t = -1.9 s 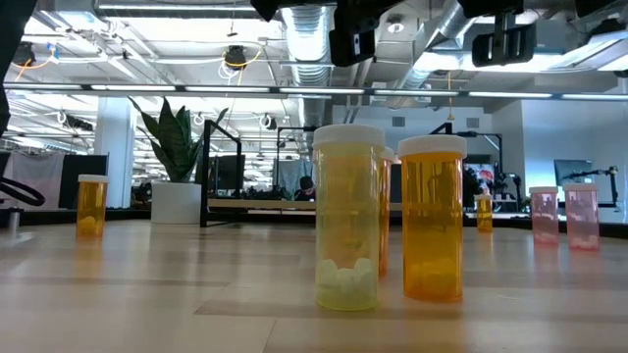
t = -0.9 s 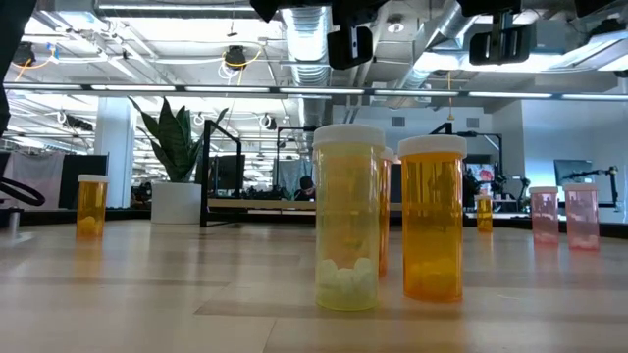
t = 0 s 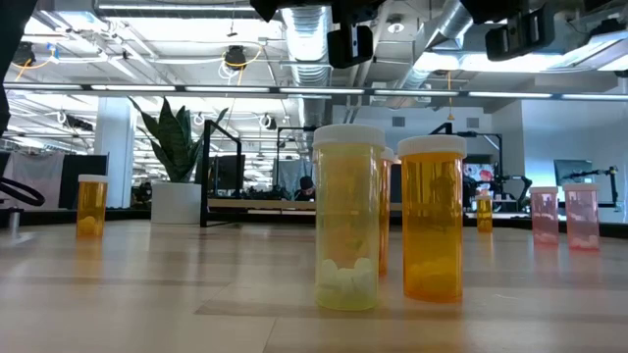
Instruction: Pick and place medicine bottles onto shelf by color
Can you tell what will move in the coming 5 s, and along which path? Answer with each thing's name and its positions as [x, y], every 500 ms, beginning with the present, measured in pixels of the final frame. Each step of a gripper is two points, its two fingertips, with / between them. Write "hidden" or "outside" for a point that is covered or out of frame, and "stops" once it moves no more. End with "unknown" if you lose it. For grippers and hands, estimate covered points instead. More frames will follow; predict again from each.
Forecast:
pale yellow pill bottle: hidden [408, 5] [372, 57] [336, 109] [306, 141] [285, 158] [283, 164] [280, 169] [277, 172] [270, 177] [268, 180]
robot's left gripper: outside [406, 11]/outside [373, 76]/[376, 61] [340, 122]/[345, 113] [293, 130]/[298, 129] [275, 159]/[279, 159] [266, 159]/[269, 159] [274, 159]/[277, 160] [274, 160]/[276, 160] [268, 166]/[271, 167] [268, 172]/[270, 173]
robot's right gripper: outside outside outside outside outside outside [560, 18]/[518, 22] stops

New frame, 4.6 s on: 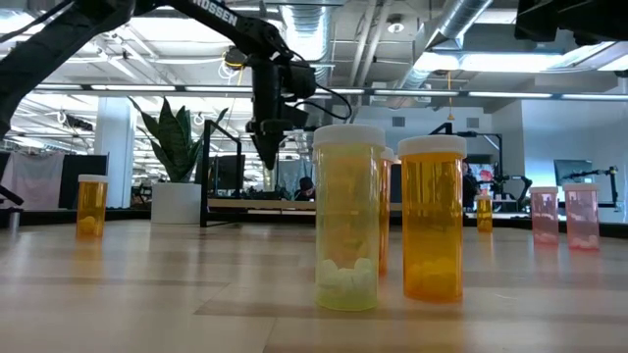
robot's left gripper: [268, 166]/[270, 168] [265, 173]/[267, 175] [264, 173]/[266, 175] [263, 179]/[265, 180] [263, 179]/[265, 181] [262, 183]/[265, 184] [262, 181]/[267, 183] [269, 160]/[275, 161] [276, 110]/[283, 108] [197, 88]/[208, 88] [107, 118]/[129, 129]

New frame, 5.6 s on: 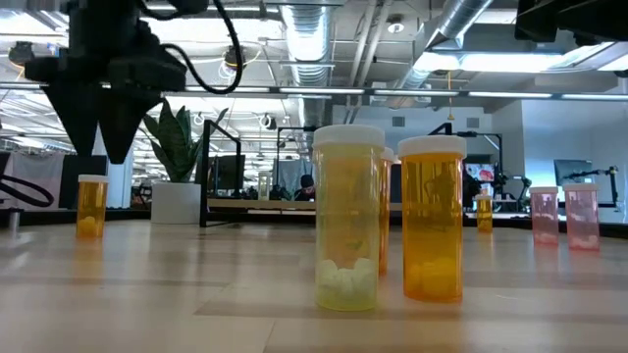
amber pill bottle: [91, 206] [91, 206] [99, 204] [141, 191] [201, 173] [260, 156] [283, 167] [287, 180] stops
robot's left gripper: [89, 159]/[117, 166] [84, 197]/[109, 203] [89, 203]/[103, 206] [146, 183]/[156, 182] [223, 150]/[233, 146] [269, 149]/[276, 148] [285, 164]/[290, 164] [286, 176]/[289, 177] stops

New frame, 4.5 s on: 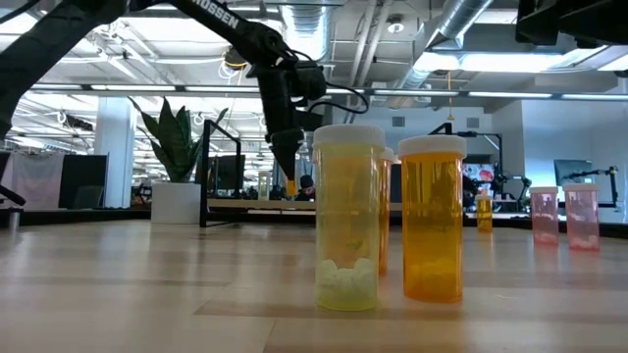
robot's left gripper: [289, 177]/[290, 178] [290, 177]/[291, 179] [290, 184]/[291, 185] [293, 180]/[294, 181] [289, 186]/[290, 186] [291, 186]/[293, 186] [292, 185]/[294, 186] [298, 183]/[300, 184] [311, 174]/[313, 175] [332, 155]/[334, 153] [340, 150]/[344, 149]

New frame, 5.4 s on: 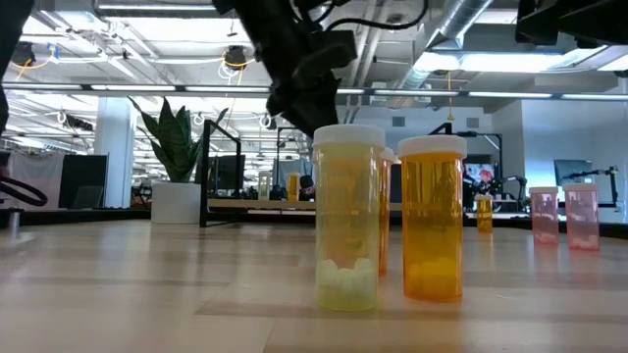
robot's left gripper: [331, 148]/[340, 147] [332, 145]/[349, 144] [332, 177]/[347, 178] [338, 188]/[356, 184] [340, 205]/[357, 205] [357, 193]/[367, 191] [372, 155]/[385, 151] [345, 159]/[357, 156] [328, 176]/[341, 175] [327, 178]/[340, 176] [323, 178]/[336, 176]

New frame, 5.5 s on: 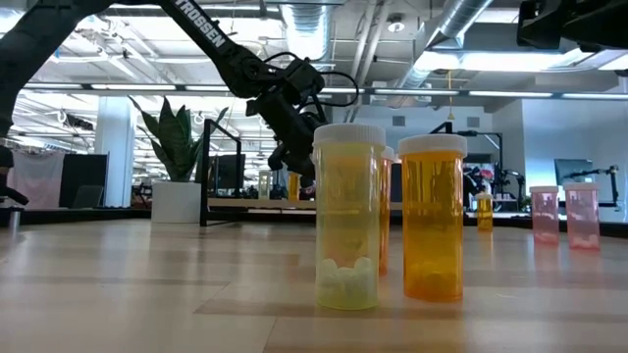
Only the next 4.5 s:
robot's left gripper: [323, 180]/[336, 178] [321, 180]/[334, 178] [320, 181]/[333, 179] [320, 182]/[333, 181] [319, 181]/[332, 179] [326, 182]/[340, 179] [323, 183]/[338, 181] [321, 183]/[338, 181] [323, 180]/[339, 177] [322, 160]/[339, 157]

